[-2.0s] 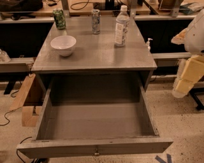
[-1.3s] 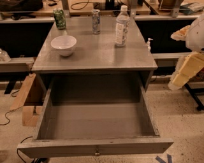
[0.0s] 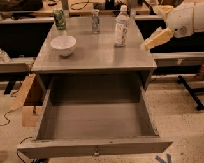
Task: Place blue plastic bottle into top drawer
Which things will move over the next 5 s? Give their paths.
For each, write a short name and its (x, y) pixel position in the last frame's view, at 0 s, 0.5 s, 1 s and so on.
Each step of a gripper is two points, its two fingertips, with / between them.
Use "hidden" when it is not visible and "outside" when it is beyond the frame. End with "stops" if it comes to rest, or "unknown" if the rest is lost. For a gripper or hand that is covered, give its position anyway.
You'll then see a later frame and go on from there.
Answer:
clear plastic bottle with white cap: (122, 27) (122, 27) (122, 27) (122, 27) (122, 27) (121, 27) (120, 27) (117, 24) (120, 16) (120, 24) (116, 41)
robot gripper with yellow fingers: (142, 47)/(155, 9) (136, 40)/(151, 6) (131, 34)/(148, 6) (125, 28)/(145, 8) (121, 27)/(142, 15) (115, 28)/(131, 19) (111, 25)/(120, 20) (110, 21)/(117, 16) (111, 14)/(118, 6) (111, 23)/(118, 13) (107, 44)/(115, 31)

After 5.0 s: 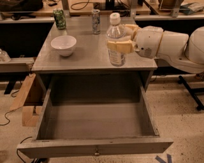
clear plastic bottle with white cap: (116, 41) (115, 47) (109, 61) (101, 79) (90, 89) (78, 94) (71, 101) (69, 105) stops
robot gripper with yellow fingers: (107, 44)/(115, 31) (106, 50)/(114, 37) (101, 63)/(107, 51) (92, 81)/(98, 70) (82, 91)/(87, 80) (70, 97)/(75, 85) (63, 104)/(68, 91) (62, 108)/(66, 96) (61, 108)/(66, 96) (62, 110)/(67, 95) (62, 116)/(72, 90)

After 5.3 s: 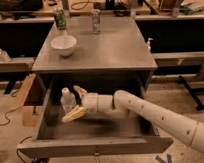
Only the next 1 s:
robot gripper with yellow fingers: (63, 120)/(75, 87) (75, 113)/(84, 80) (96, 95)/(100, 63)

